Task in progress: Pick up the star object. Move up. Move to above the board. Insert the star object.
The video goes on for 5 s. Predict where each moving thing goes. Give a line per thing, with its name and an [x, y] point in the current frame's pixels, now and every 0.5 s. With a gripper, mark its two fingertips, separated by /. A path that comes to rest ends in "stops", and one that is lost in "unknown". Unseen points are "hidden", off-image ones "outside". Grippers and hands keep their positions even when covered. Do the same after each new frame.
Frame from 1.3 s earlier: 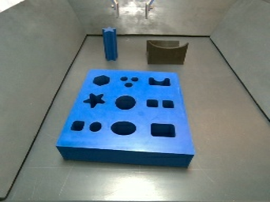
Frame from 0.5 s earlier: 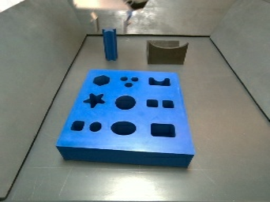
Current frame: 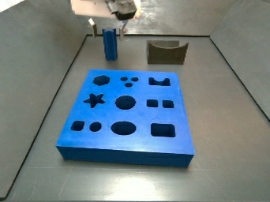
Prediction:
blue star-shaped peg: [110, 44] [109, 43] [108, 42] [107, 40] [103, 27] [99, 14] [97, 4] [95, 1] hidden hidden hidden
gripper: [121, 41]/[98, 38] [110, 47]/[100, 45] [112, 46]/[102, 45] [112, 44]/[102, 43] [109, 33]/[99, 33] [105, 17]/[94, 16] outside outside outside outside outside

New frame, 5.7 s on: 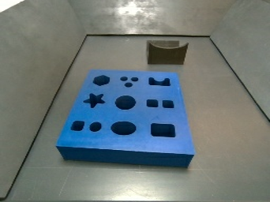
blue star-shaped peg: hidden hidden hidden hidden [117, 23] [114, 32] [106, 38] [98, 45] [96, 54] [99, 64] [98, 73]
gripper: outside outside outside outside [133, 24]/[107, 25] [131, 34]/[106, 39] [115, 39]/[90, 42] [112, 47]/[90, 53] [115, 57]/[95, 64] [116, 66]/[98, 73] [112, 76]/[94, 83]

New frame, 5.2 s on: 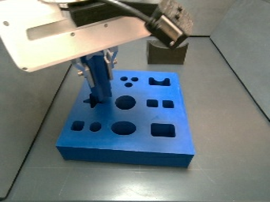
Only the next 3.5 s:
blue star-shaped peg: [97, 75] [92, 79] [91, 81] [91, 82] [91, 83] [90, 83] [91, 87] [95, 91]
gripper: [111, 79]/[93, 85] [105, 81]/[86, 87] [103, 86]/[83, 91] [105, 85]/[86, 91] [105, 85]/[86, 92] [103, 85]/[85, 93] [102, 89]/[84, 96] [108, 98]/[92, 104]

